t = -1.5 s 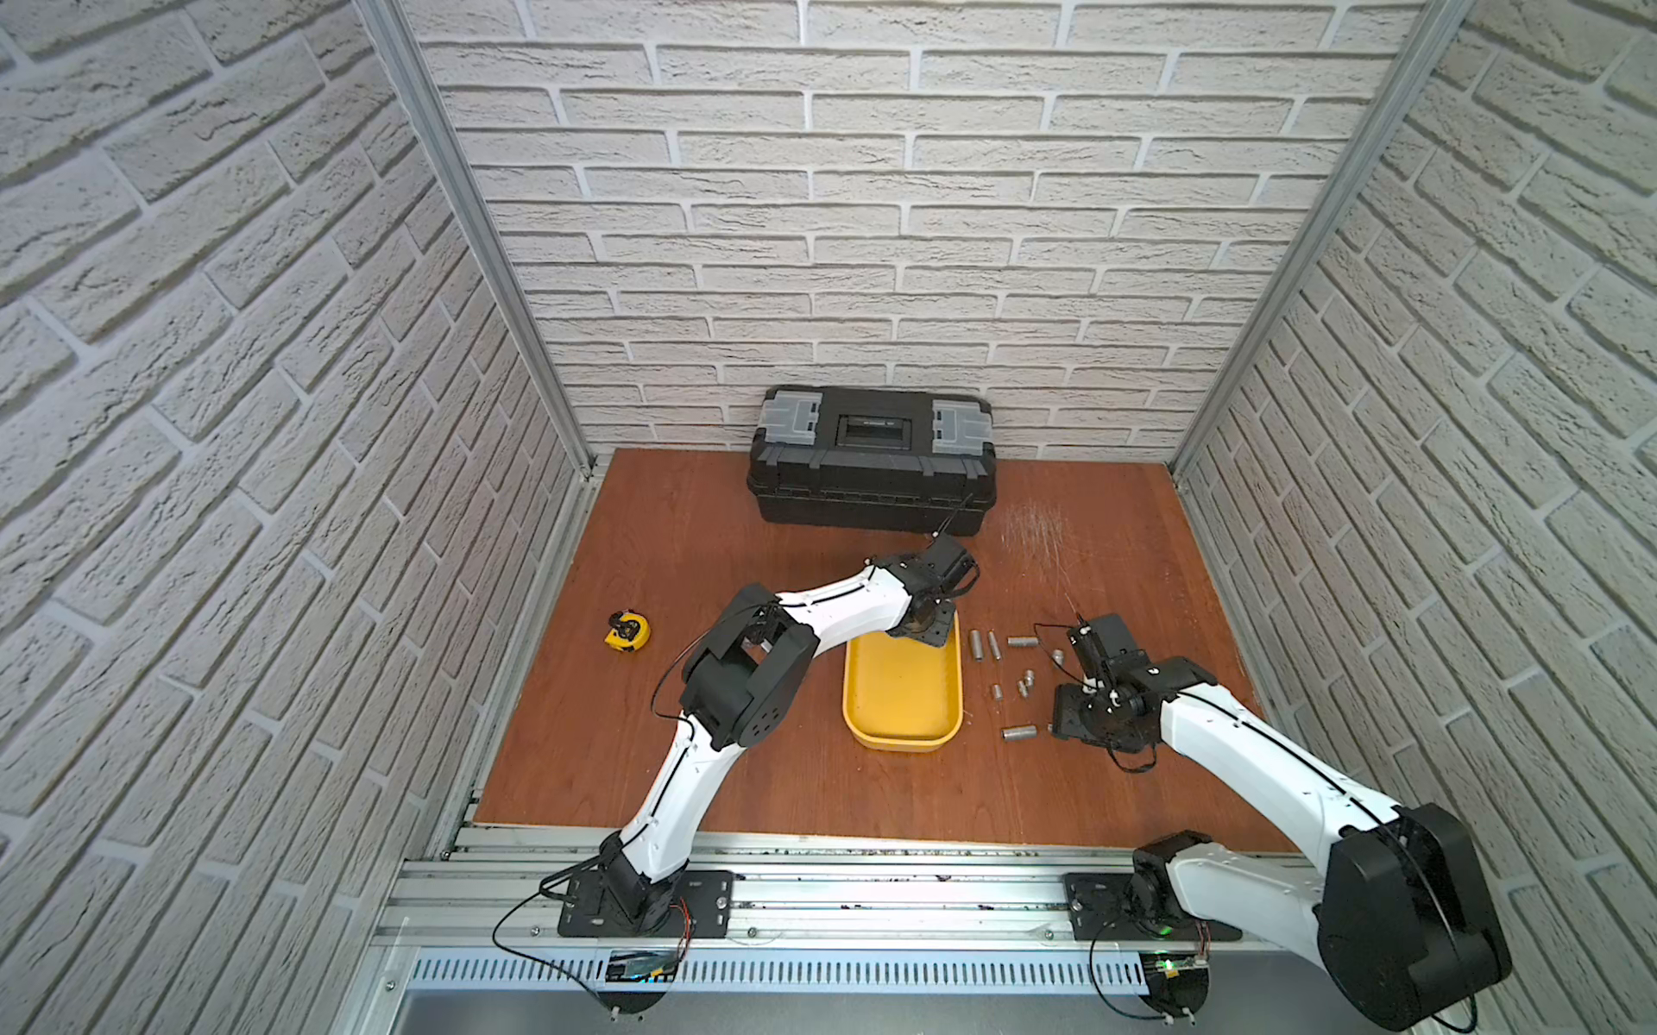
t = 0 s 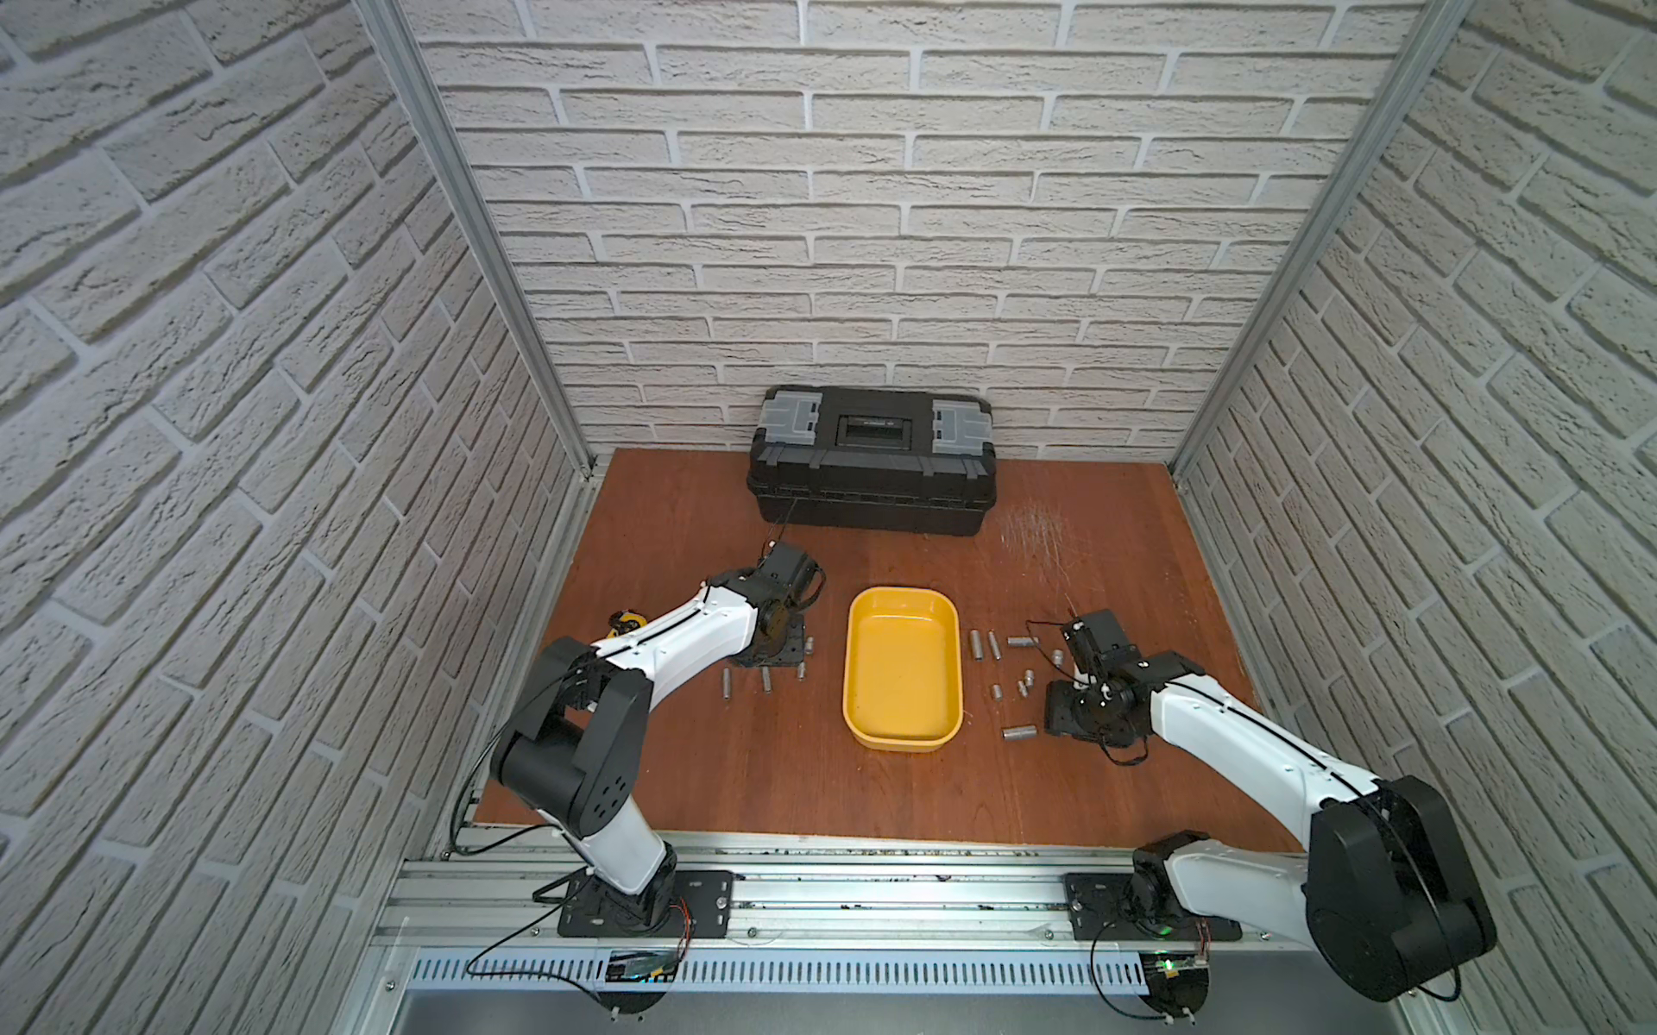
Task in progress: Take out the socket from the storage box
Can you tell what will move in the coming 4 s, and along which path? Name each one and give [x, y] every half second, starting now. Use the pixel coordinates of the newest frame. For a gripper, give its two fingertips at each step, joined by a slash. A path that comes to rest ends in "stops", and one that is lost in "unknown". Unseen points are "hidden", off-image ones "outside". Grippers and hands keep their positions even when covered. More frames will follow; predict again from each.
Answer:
robot's left gripper: [757, 654]/[787, 653] [762, 657]/[790, 657] [763, 655]/[794, 656] [756, 641]/[793, 642] [643, 617]/[708, 605] [599, 637]/[663, 624] [616, 615]/[676, 604] [629, 605]/[688, 599] [629, 604]/[689, 598]
robot's right gripper: [1048, 720]/[1088, 729] [1048, 720]/[1088, 729] [1048, 720]/[1089, 729] [1050, 714]/[1091, 722] [1062, 644]/[1108, 648] [1062, 638]/[1130, 637] [1065, 612]/[1128, 615] [1058, 601]/[1119, 602] [1057, 602]/[1118, 603]

